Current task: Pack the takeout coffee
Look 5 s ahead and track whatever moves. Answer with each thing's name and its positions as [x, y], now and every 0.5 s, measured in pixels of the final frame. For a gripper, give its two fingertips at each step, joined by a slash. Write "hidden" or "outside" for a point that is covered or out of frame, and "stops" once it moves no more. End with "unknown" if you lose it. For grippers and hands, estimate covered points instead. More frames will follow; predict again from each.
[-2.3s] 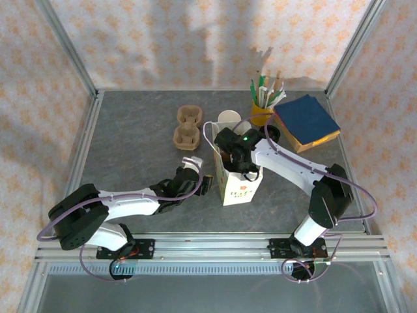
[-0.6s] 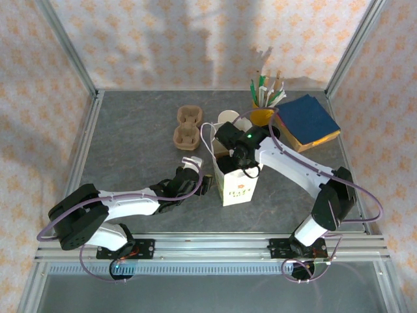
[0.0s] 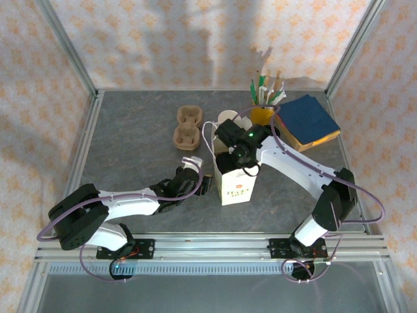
robot's left gripper: [191, 169]/[208, 176] [191, 169]/[208, 176] [191, 170]/[208, 176] [191, 169]/[209, 175] [191, 169]/[208, 175] [190, 169]/[208, 175] [187, 166]/[205, 171] [171, 152]/[193, 155] [153, 141]/[176, 138] [154, 139]/[175, 134] [157, 139]/[177, 134]
robot's right gripper: [222, 171]/[243, 168] [222, 168]/[242, 166] [224, 168]/[240, 166] [224, 163]/[238, 161] [222, 156]/[237, 155] [218, 146]/[234, 145] [222, 119]/[243, 119] [261, 91]/[284, 96] [266, 90]/[288, 94] [261, 92]/[282, 94] [267, 90]/[280, 92]

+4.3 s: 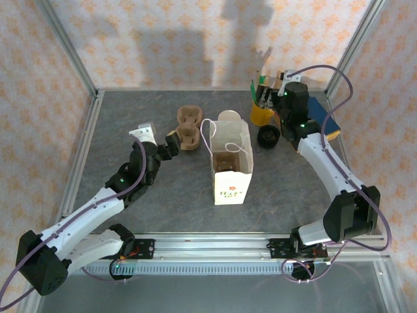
white wrapped straw: [268, 100] [268, 100] [268, 100] [268, 100] [268, 100] [269, 97] [268, 82] [258, 88] [250, 107] [246, 122] [236, 133]
robot's right gripper: [263, 87]/[286, 89] [268, 92]/[286, 95] [267, 86]/[278, 88] [271, 84]/[278, 86] [270, 86]/[272, 86] [271, 82]/[271, 82] [281, 54]/[281, 54] [271, 58]/[271, 58] [269, 74]/[269, 74] [255, 93]/[255, 93] [239, 105]/[239, 105]

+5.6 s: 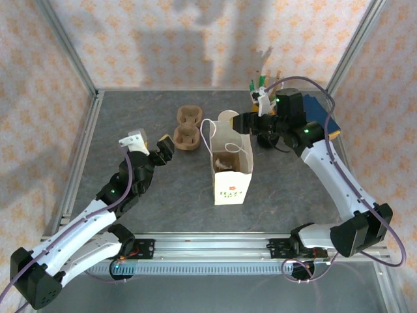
navy blue napkin: [306, 119] [306, 119] [306, 119] [306, 119] [306, 119] [306, 119] [305, 116] [305, 111] [308, 94] [305, 77] [266, 99]
robot's left gripper: [146, 141]/[166, 136] [145, 141]/[166, 136] [146, 140]/[168, 137] [142, 139]/[164, 136] [141, 140]/[164, 138] [141, 140]/[163, 138] [141, 141]/[163, 138] [140, 141]/[163, 139] [140, 142]/[162, 139] [142, 140]/[164, 138] [166, 133]/[186, 134]
robot's right gripper: [231, 121]/[240, 120] [267, 90]/[282, 93] [308, 93]/[322, 102] [301, 108]/[314, 116] [302, 113]/[315, 120] [300, 118]/[311, 124] [302, 119]/[306, 122] [306, 110]/[308, 112] [313, 97]/[313, 97] [314, 77]/[314, 77] [264, 93]/[264, 93]

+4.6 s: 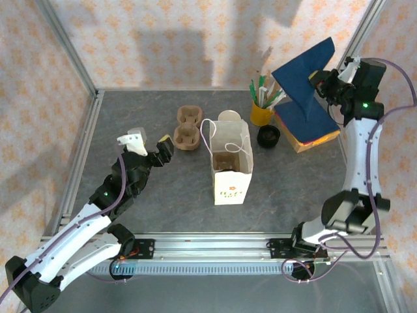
navy blue napkin: [304, 74] [256, 105] [225, 130] [224, 138] [226, 147] [226, 154] [225, 158] stops
robot's left gripper: [144, 138]/[167, 136] [173, 134]/[191, 136] [192, 137]/[206, 141] [198, 138]/[210, 142] [200, 140]/[210, 142] [199, 139]/[209, 141] [198, 138]/[209, 140] [197, 138]/[208, 141] [187, 135]/[200, 137] [163, 131]/[179, 131] [157, 133]/[174, 133]
robot's right gripper: [310, 77]/[310, 77] [255, 101]/[255, 101] [234, 130]/[234, 130] [228, 139]/[228, 139] [223, 146]/[223, 146] [225, 157]/[225, 157] [222, 157]/[226, 158] [220, 138]/[226, 139] [255, 98]/[268, 103] [299, 94]/[312, 103] [303, 102]/[316, 110]

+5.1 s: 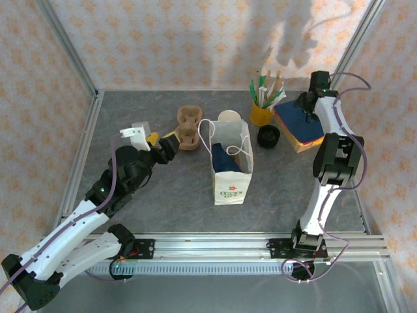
navy blue napkin: [306, 120] [306, 120] [306, 120] [306, 119] [306, 118] [306, 113] [308, 94] [278, 101] [250, 112] [222, 135] [223, 142]
robot's left gripper: [157, 133]/[174, 133] [156, 134]/[175, 134] [156, 135]/[175, 134] [156, 135]/[175, 135] [155, 136]/[174, 136] [154, 137]/[174, 136] [157, 137]/[177, 137] [167, 137]/[186, 138] [175, 136]/[192, 139] [181, 137]/[196, 139] [181, 137]/[197, 139]
robot's right gripper: [301, 105]/[314, 113] [299, 109]/[313, 116] [298, 117]/[311, 124] [299, 119]/[309, 124] [303, 115]/[308, 119] [306, 111]/[308, 112] [312, 93]/[313, 93] [283, 102]/[284, 103] [258, 112]/[258, 112] [229, 133]/[229, 133] [225, 147]/[225, 147]

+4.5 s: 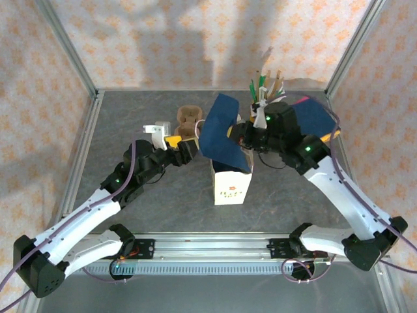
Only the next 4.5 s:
navy blue napkin: [222, 135] [223, 142] [224, 149] [225, 155] [225, 156] stops
robot's left gripper: [180, 137]/[196, 139] [181, 137]/[197, 139] [182, 137]/[198, 139] [182, 137]/[198, 139] [181, 136]/[197, 138] [158, 128]/[181, 126] [123, 139]/[148, 131] [107, 155]/[131, 145] [108, 152]/[131, 144] [111, 150]/[134, 143]
robot's right gripper: [229, 133]/[229, 133] [225, 147]/[225, 147] [228, 157]/[228, 157] [226, 160]/[229, 160] [219, 134]/[230, 136] [273, 101]/[293, 110] [297, 136]/[318, 149] [291, 140]/[312, 151] [287, 143]/[309, 150] [285, 140]/[308, 146]

